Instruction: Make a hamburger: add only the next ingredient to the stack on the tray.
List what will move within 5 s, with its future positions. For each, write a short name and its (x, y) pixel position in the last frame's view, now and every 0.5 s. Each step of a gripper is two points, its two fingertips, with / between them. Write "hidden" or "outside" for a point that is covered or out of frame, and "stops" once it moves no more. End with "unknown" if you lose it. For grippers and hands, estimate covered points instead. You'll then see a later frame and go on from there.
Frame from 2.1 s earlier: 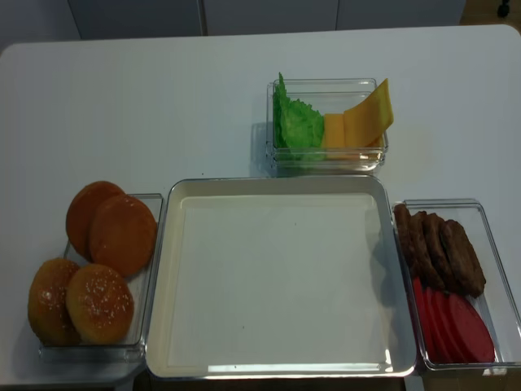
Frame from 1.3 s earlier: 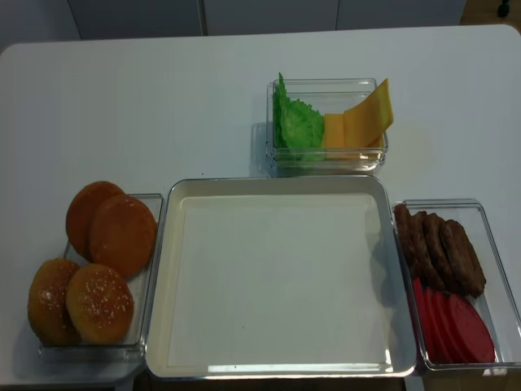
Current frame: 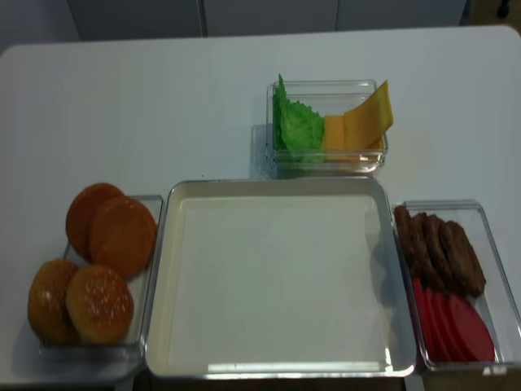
plain bottom bun: (96, 221) (96, 221) (96, 221) (96, 221) (96, 221) (96, 221) (96, 221) (97, 221) (89, 198) (80, 169) (71, 140)
black robot gripper: outside (72, 203)/(65, 214) (79, 196)/(72, 203) (86, 189)/(78, 193) (95, 190)/(86, 191) (98, 196)/(89, 197) (100, 200)/(92, 201) (100, 199)/(95, 201) (90, 174)/(85, 178) (77, 144)/(72, 148) (63, 113)/(59, 119)

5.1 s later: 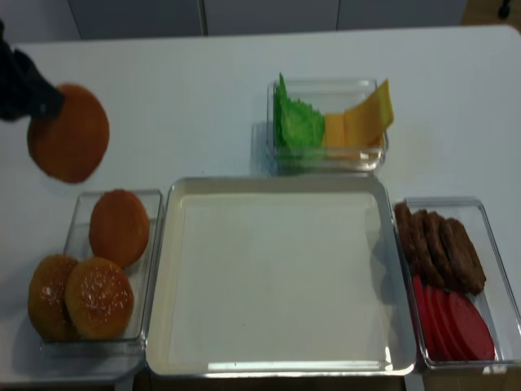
plain bottom bun: (68, 133) (153, 152) (220, 194) hidden (277, 266) (278, 268) (281, 275) (285, 283) (289, 291) (292, 296) (292, 296)
plain bottom bun: (119, 229) (122, 242) stops
black robot gripper: (60, 106)/(55, 112) (147, 130)/(142, 135) (232, 188)/(227, 193) (289, 247)/(286, 253) (293, 260)/(292, 266) (294, 263)/(294, 269) (297, 268)/(299, 277) (301, 273)/(305, 285) (304, 278)/(310, 293) (300, 272)/(307, 289) (230, 201)/(225, 217)

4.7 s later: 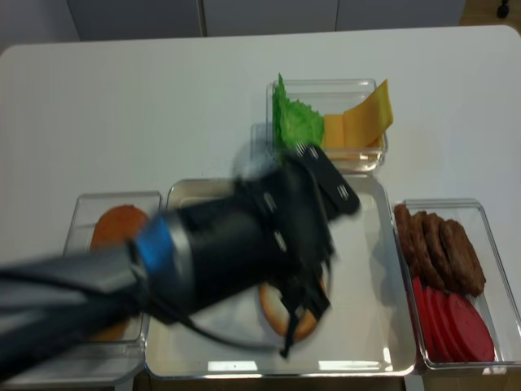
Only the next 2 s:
black robot gripper: (281, 238)/(285, 253) (190, 172)/(178, 188) (78, 249)/(68, 268) outside outside

